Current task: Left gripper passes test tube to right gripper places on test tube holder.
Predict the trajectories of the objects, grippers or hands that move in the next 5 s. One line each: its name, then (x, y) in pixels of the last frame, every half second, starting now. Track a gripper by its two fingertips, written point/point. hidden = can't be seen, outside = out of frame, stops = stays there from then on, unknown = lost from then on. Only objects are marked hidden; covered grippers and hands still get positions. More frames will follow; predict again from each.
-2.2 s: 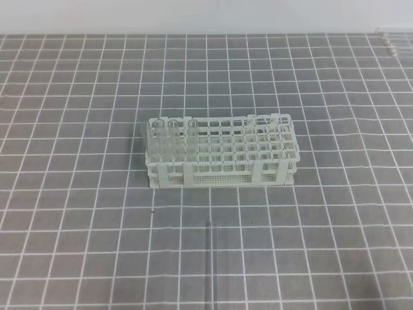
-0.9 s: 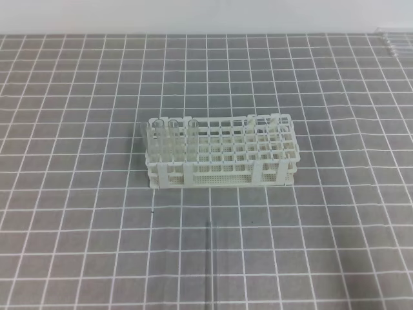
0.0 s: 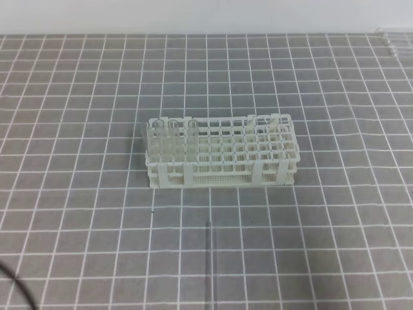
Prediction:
clear glass test tube: (214, 267) (214, 267) (214, 267) (214, 267) (214, 267) (214, 267) (214, 267) (214, 267) (214, 267) (217, 260) (222, 233)
left gripper: outside (76, 216)/(74, 203) (200, 224)/(201, 211) (258, 248)/(250, 237) (237, 263)/(206, 249) (233, 266)/(197, 252) (231, 275)/(195, 263) (234, 293)/(199, 280) (233, 300)/(202, 286) (230, 294)/(208, 284) (226, 265)/(216, 257)

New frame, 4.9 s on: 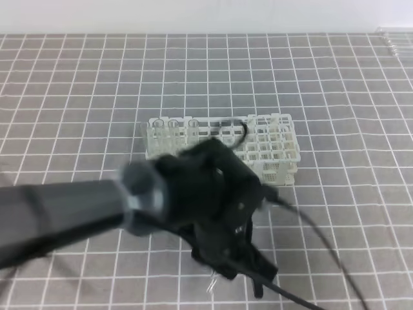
clear glass test tube: (225, 247) (199, 194) (145, 198) (170, 191) (187, 184) (189, 182) (189, 181) (188, 180) (189, 182) (204, 184) (223, 187)
left gripper: (231, 278)/(221, 271) (198, 227)/(188, 216) (160, 227)/(145, 219) (185, 220)/(171, 209) (201, 212)/(188, 200) (201, 209)/(188, 197) (201, 209)/(188, 197) (201, 208)/(188, 196) (201, 209)/(188, 197) (159, 223)/(145, 210) (106, 240)/(90, 225)
right gripper: outside (370, 253)/(372, 241) (271, 199)/(275, 188) (224, 163)/(235, 149) (187, 173)/(221, 143) (170, 154)/(207, 129) (150, 144)/(187, 121) (152, 141)/(185, 122) (154, 145)/(181, 130) (172, 148)/(195, 135) (195, 151)/(214, 140)

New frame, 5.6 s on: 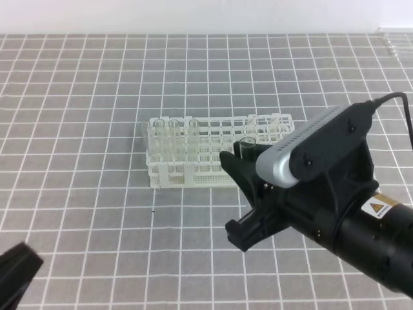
clear glass test tube: (245, 191) (247, 186) (249, 182) (260, 161) (275, 125) (251, 123) (227, 120) (211, 119) (206, 121) (204, 123) (203, 126)
left gripper: (42, 261)/(24, 244) (44, 269)/(28, 254) (46, 277)/(31, 264) (47, 282)/(34, 269) stops
right gripper: (222, 155)/(236, 145) (225, 150)/(239, 140) (228, 145)/(243, 136) (243, 124)/(257, 115) (263, 86)/(277, 79) (237, 86)/(250, 79) (212, 85)/(223, 78) (194, 86)/(204, 79) (188, 89)/(199, 82) (186, 93)/(196, 86) (185, 96)/(195, 90)

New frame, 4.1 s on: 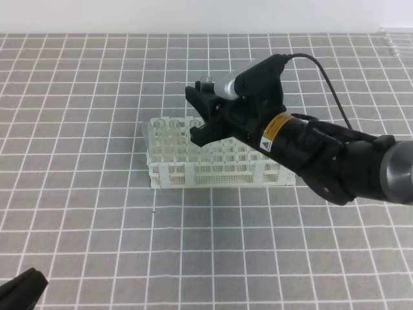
clear glass test tube: (205, 121) (204, 124) (204, 130) (206, 147) stops
right gripper: (187, 90)/(197, 83) (186, 93)/(196, 87) (183, 97)/(196, 89) (179, 97)/(202, 85) (185, 91)/(210, 76) (224, 88)/(243, 75) (327, 109)/(335, 96) (381, 185)/(389, 172) outside outside outside

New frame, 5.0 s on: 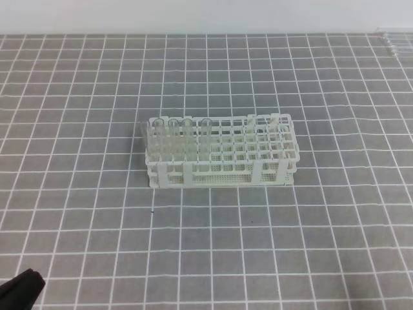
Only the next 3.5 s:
left gripper: (45, 282)/(31, 270) (45, 282)/(31, 270) (52, 285)/(40, 273) (23, 275)/(15, 264) (6, 269)/(0, 259) outside outside outside

